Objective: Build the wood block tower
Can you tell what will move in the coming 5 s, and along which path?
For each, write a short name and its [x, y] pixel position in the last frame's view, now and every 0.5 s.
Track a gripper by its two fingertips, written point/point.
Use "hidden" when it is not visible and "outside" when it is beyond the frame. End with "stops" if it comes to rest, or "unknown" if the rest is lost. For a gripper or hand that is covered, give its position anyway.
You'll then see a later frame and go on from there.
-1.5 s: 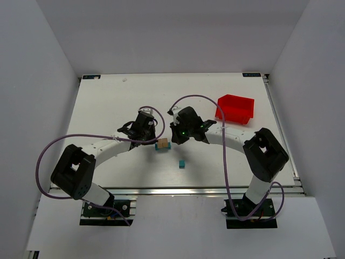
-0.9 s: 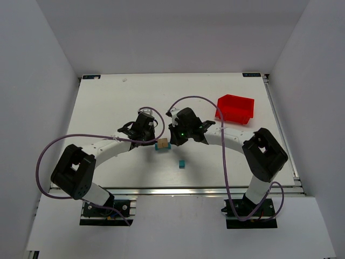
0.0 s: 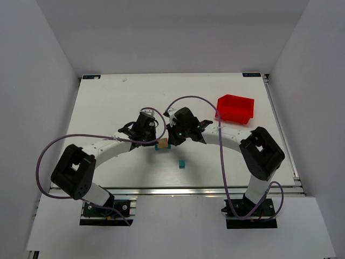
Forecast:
teal rectangular block: hidden hidden hidden [195, 127] [195, 127] [195, 127] [195, 127] hidden [195, 124] [181, 124] [163, 131]
robot's left gripper: [156, 141]/[156, 141] [155, 142]/[155, 142] [137, 132]/[153, 129] [129, 122]/[147, 116] [131, 124]/[149, 121] [130, 125]/[148, 122] [130, 125]/[148, 122] [130, 127]/[148, 124] [132, 128]/[150, 125] [125, 131]/[141, 125] [115, 129]/[129, 120]
robot's right gripper: [168, 142]/[168, 142] [168, 142]/[168, 142] [172, 133]/[182, 128] [188, 123]/[204, 119] [191, 129]/[205, 123] [191, 127]/[201, 122] [193, 127]/[197, 125] [193, 127]/[197, 125] [196, 133]/[199, 131] [183, 123]/[185, 119] [161, 133]/[161, 128]

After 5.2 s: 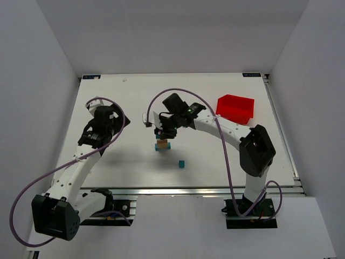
robot's right gripper: [160, 138]/[160, 133] [161, 141]/[160, 136] [161, 142]/[161, 137] [161, 141]/[160, 137] [161, 142]/[160, 137] [161, 142]/[161, 137] [161, 142]/[161, 138] [161, 143]/[160, 138] [161, 144]/[160, 137] [162, 148]/[160, 132] [166, 123]/[179, 110]

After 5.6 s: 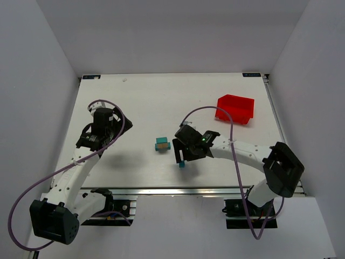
robot's right gripper: [178, 160]/[193, 157] [179, 164]/[187, 162] [180, 164]/[185, 163] [169, 137]/[172, 133] [159, 136]/[158, 131] [164, 139]/[163, 134] stops

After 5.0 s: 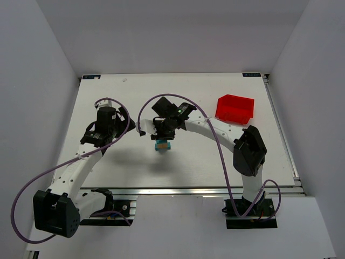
robot's right gripper: [162, 140]/[162, 135] [163, 140]/[162, 136] [163, 140]/[162, 135] [163, 141]/[162, 135] [163, 141]/[162, 135] [163, 143]/[161, 133] [160, 142]/[159, 132] [159, 141]/[158, 131] [158, 142]/[157, 128] [150, 120]/[158, 105] [180, 112]/[196, 110]

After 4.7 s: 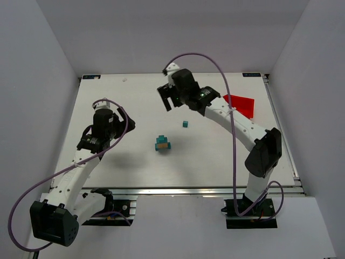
teal triangular block: [185, 124] [185, 124] [186, 124] [183, 118] [174, 123] [165, 129] [163, 127] [162, 127] [164, 130] [164, 130] [164, 125]
robot's left gripper: [118, 130]/[133, 122] [119, 129]/[134, 122] [119, 129]/[134, 122] [129, 127]/[143, 123] [152, 124]/[159, 126] [160, 130]/[163, 131] [163, 133]/[164, 133] [163, 134]/[164, 134] [163, 134]/[165, 134] [162, 132]/[162, 132] [162, 126]/[162, 126]
robot's right gripper: [165, 103]/[180, 94] [181, 121]/[194, 119] [185, 123]/[189, 123] [183, 119]/[187, 118] [175, 129]/[176, 124] [165, 132]/[164, 126] [164, 129]/[163, 123] [164, 130]/[163, 124] [166, 135]/[164, 130] [166, 133]/[164, 127] [166, 127]/[165, 121]

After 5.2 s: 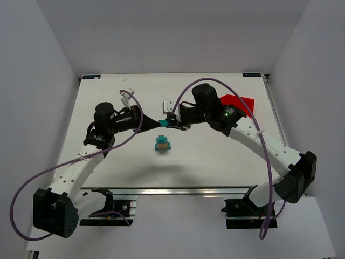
teal triangular block: [164, 123] [169, 111] [166, 110] [161, 112] [160, 112] [160, 112] [161, 110] [160, 109] [159, 108] stops
robot's left gripper: [161, 124]/[161, 124] [158, 117]/[162, 121] [160, 112]/[162, 122] [161, 114]/[161, 120] [161, 113]/[161, 116] [160, 110]/[161, 115] [160, 110]/[160, 117] [159, 109]/[160, 115] [159, 110]/[160, 115] [159, 110]/[159, 113] [159, 107]/[160, 109]
robot's right gripper: [165, 126]/[165, 120] [169, 113]/[172, 108] [165, 114]/[166, 111] [163, 113]/[163, 110] [162, 113]/[162, 110] [161, 116]/[161, 113] [162, 112]/[163, 109] [161, 111]/[162, 108] [160, 110]/[161, 107] [159, 111]/[159, 108] [159, 115]/[161, 107]

